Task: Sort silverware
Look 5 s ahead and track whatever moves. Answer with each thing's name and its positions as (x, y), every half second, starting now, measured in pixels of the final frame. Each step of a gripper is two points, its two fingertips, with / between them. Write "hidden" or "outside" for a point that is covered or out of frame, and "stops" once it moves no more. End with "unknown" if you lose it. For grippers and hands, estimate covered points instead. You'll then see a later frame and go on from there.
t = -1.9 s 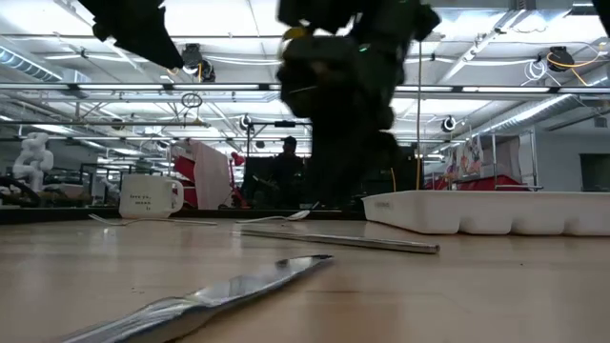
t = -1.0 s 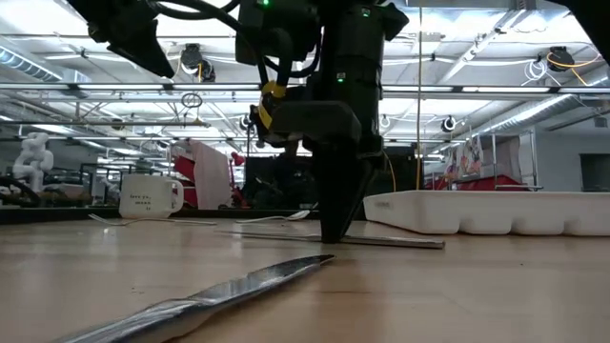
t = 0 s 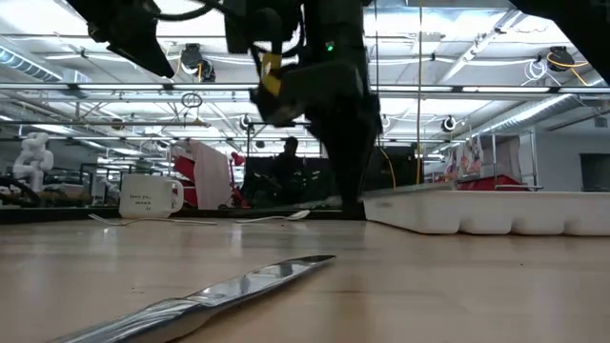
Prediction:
silver table knife: (360, 198) (386, 143) (450, 146) (483, 179) hidden hidden hidden hidden hidden hidden hidden
robot's left gripper: (167, 76)/(174, 77) (167, 76)/(175, 76) (167, 77)/(176, 77) (171, 79)/(181, 79) (171, 80)/(181, 80) (171, 80)/(181, 80) (169, 87)/(176, 87) (162, 88)/(154, 80) (142, 100)/(133, 95) (142, 101)/(134, 98) (144, 102)/(138, 97)
robot's right gripper: (349, 201)/(349, 201) (371, 136)/(371, 136) (447, 143)/(447, 143) (471, 181)/(471, 181) (492, 210)/(492, 210) (490, 215)/(504, 215) (419, 110)/(429, 120) (413, 46)/(394, 60) (343, 95)/(312, 99) (248, 90)/(200, 87) outside

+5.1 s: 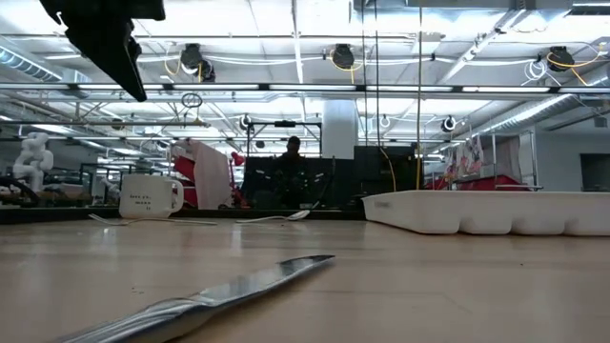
silver table knife: (194, 305) (194, 305) (194, 305) (238, 310) (210, 274) (186, 263) (186, 263) (186, 263) (218, 259) (250, 255) (343, 252)
robot's right gripper: outside outside outside outside (184, 228)/(184, 228) (258, 171)/(257, 172) (254, 165)/(233, 167) (337, 300)/(304, 282) (329, 313)/(327, 312) (365, 246)/(364, 246) (438, 199)/(438, 199)

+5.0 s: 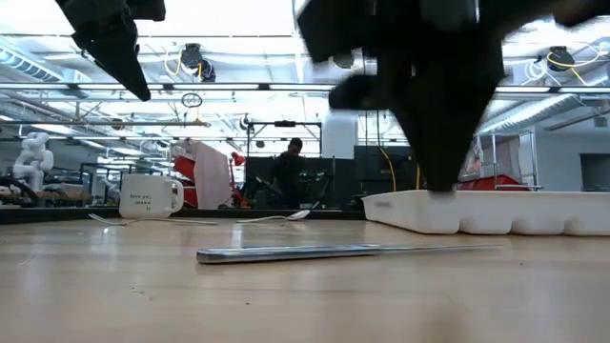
silver table knife: (343, 252) (343, 252) (343, 252) (343, 252) (326, 244) (355, 165) (454, 86) (521, 99) (530, 142) (514, 163) (499, 184)
robot's left gripper: (148, 101)/(147, 99) (149, 100)/(149, 98) (150, 100)/(150, 98) (149, 100)/(150, 98) (150, 100)/(151, 98) (150, 100)/(151, 98) (145, 102)/(145, 101) (150, 99)/(150, 100) (158, 92)/(160, 95) (169, 93)/(174, 94) (169, 95)/(176, 98)
robot's right gripper: (438, 199)/(438, 199) (307, 160)/(288, 167) (312, 266)/(291, 254) (344, 312)/(342, 310) (307, 240)/(307, 240) (366, 161)/(366, 161) (421, 40)/(421, 40) (546, 104)/(546, 104) (532, 156)/(532, 156) (488, 189)/(488, 189) (504, 193)/(504, 193)

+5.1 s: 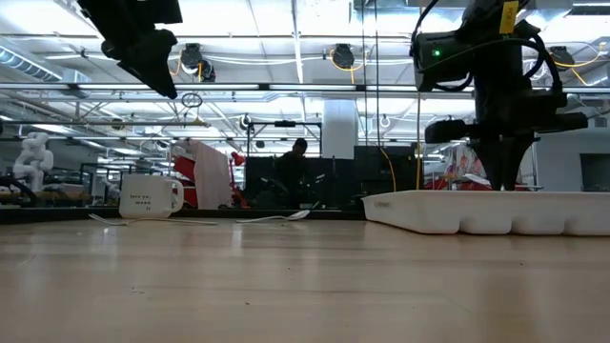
silver spoon: (274, 217) (274, 217) (274, 217) (274, 217) (274, 217) (274, 217) (274, 217) (274, 217) (274, 217) (282, 195) (283, 216)
robot's left gripper: (169, 96)/(176, 98) (169, 96)/(176, 99) (170, 96)/(178, 98) (202, 74)/(214, 71) (204, 81)/(216, 77) (272, 132)/(283, 122) (288, 187)/(300, 181) (268, 202)/(280, 200) (269, 225)/(272, 224) (274, 197)/(274, 197) (288, 167)/(288, 167)
robot's right gripper: (504, 194)/(504, 194) (509, 214)/(509, 214) (517, 214)/(503, 214) (514, 212)/(495, 211) (504, 201)/(482, 200) (469, 92)/(454, 97) (505, 22)/(500, 33) (512, 15)/(509, 26) stops

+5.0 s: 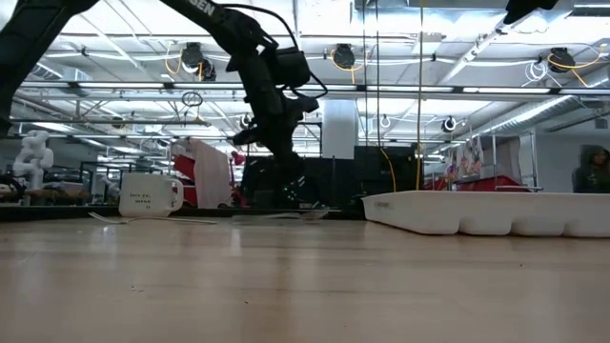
silver spoon: (283, 216) (285, 218) (287, 219) (285, 216) (287, 172) (354, 145) (396, 153) (409, 172) hidden hidden hidden
robot's left gripper: (288, 167)/(288, 167) (289, 180)/(300, 176) (281, 224)/(286, 226) (280, 233)/(280, 233) (290, 177)/(291, 177) (355, 128)/(357, 127) (395, 138)/(396, 137) (402, 176)/(404, 175) (400, 201)/(402, 200) (408, 209)/(411, 208) (410, 211)/(427, 201)
robot's right gripper: (507, 13)/(505, 24) (506, 28)/(505, 39) (510, 66)/(506, 78) (502, 57)/(499, 71) (500, 62)/(499, 74) (490, 71)/(493, 79) (489, 72)/(492, 79) (492, 66)/(495, 75) stops

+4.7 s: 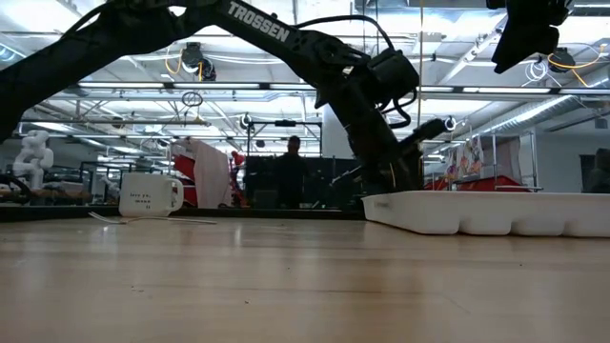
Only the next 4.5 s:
robot's left gripper: (407, 212)/(420, 205) (406, 200)/(423, 189) (396, 125)/(409, 112) (228, 66)/(219, 53) (82, 70)/(94, 65) outside outside outside outside outside
robot's right gripper: (493, 64)/(496, 73) (493, 64)/(495, 73) (492, 64)/(494, 73) (487, 61)/(489, 70) (485, 60)/(487, 69) (463, 43)/(465, 54) (448, 32)/(452, 45) (439, 41)/(444, 54) (430, 45)/(436, 58) (430, 42)/(435, 56)

